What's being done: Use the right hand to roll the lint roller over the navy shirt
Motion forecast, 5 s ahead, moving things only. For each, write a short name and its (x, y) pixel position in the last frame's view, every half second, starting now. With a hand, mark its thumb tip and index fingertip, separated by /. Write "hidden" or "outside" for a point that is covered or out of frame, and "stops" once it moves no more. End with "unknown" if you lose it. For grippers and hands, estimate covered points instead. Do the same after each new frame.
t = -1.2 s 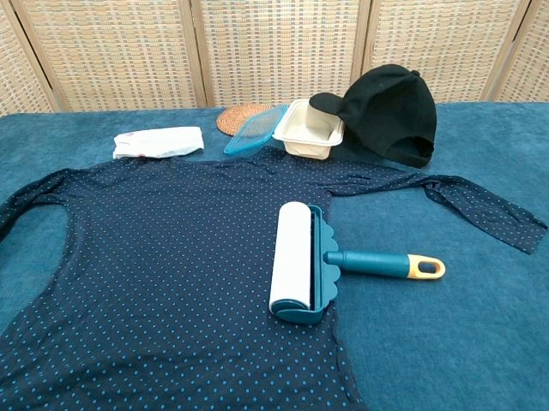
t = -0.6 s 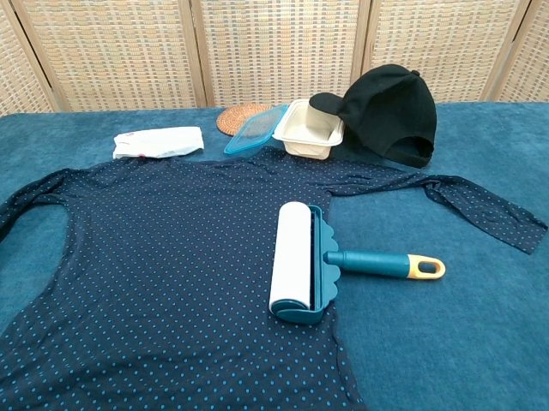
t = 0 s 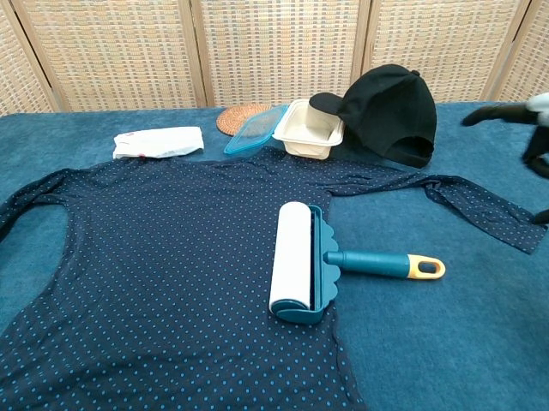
teal lint roller with white roll: (330, 263) (330, 263) (330, 263) (329, 261) (319, 250) (273, 227) (219, 235) (232, 238) (290, 216) (257, 234) (198, 268)
right robot hand: (532, 220)/(462, 123) (421, 258)/(374, 180) (388, 274)/(358, 226) (379, 275)/(357, 244) (364, 260)/(349, 235) (320, 226)/(304, 203) (269, 229)/(250, 205) (279, 229)/(259, 206) (330, 202)/(310, 182) (303, 224)/(282, 206) (249, 258)/(226, 239)

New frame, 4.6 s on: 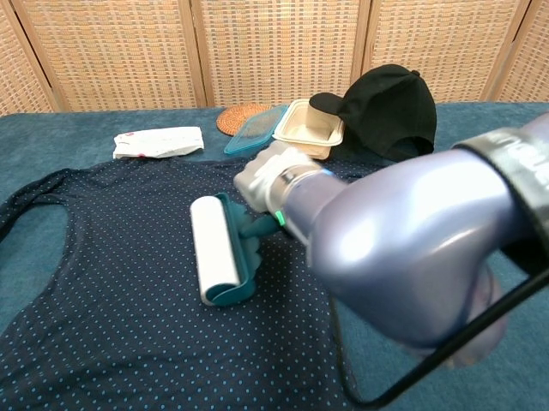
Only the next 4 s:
teal lint roller with white roll: (245, 240) (186, 275) (264, 242) (285, 238) (236, 268) (259, 253) (323, 221) (313, 235) (313, 235)
right robot hand: (294, 231)/(273, 213) (238, 265)/(214, 245) (310, 229)/(288, 211) (329, 223)/(307, 205) (281, 251)/(258, 234) (302, 234)/(279, 218) (366, 208)/(344, 188) (402, 182)/(323, 111) (508, 156)/(458, 50)

